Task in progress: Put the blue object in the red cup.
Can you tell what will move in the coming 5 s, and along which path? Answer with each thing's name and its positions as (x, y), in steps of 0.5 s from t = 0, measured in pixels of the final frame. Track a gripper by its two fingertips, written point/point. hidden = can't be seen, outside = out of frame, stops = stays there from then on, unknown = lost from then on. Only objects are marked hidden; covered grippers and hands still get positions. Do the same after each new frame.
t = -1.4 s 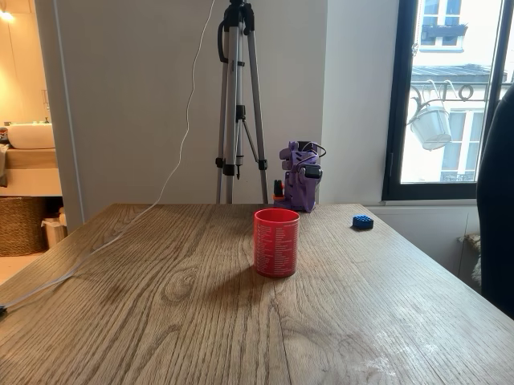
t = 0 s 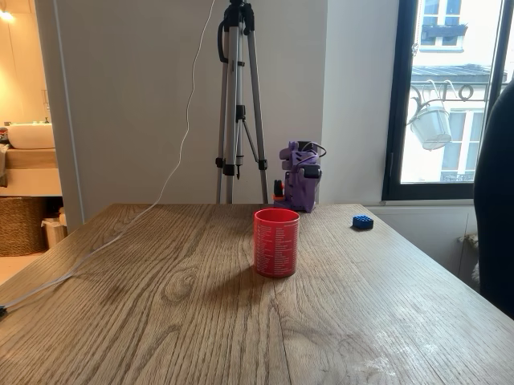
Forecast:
blue toy brick: (363, 222) (363, 222) (363, 222) (363, 222) (363, 222) (363, 222) (363, 222) (363, 222) (363, 222) (363, 211) (363, 192)
purple robot gripper: (307, 211)/(309, 212) (325, 210)/(328, 211) (344, 210)/(347, 210) (357, 209)/(359, 210) (362, 209)/(366, 211) (363, 209)/(372, 215) (363, 210)/(378, 218) (358, 212)/(379, 223) (353, 215)/(379, 227) (352, 207)/(377, 217) (355, 191)/(374, 195)

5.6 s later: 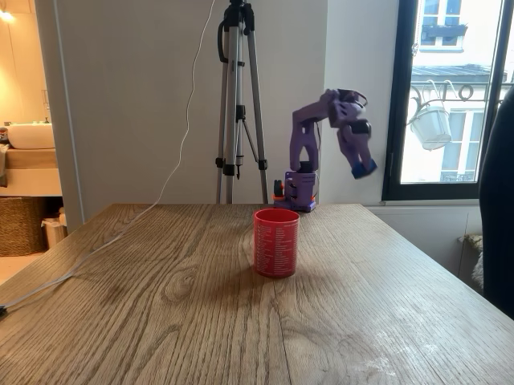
blue toy brick: (364, 169) (341, 176) (319, 184) (299, 189) (285, 190) hidden hidden hidden hidden hidden hidden
purple robot gripper: (358, 172)/(369, 170) (336, 178)/(346, 176) (313, 184)/(322, 181) (293, 190)/(301, 186) (281, 191)/(288, 187) (277, 198)/(288, 184) (277, 201)/(292, 178) (287, 180)/(297, 166) (296, 159)/(302, 155) (301, 173)/(304, 173) (301, 211)/(304, 213)

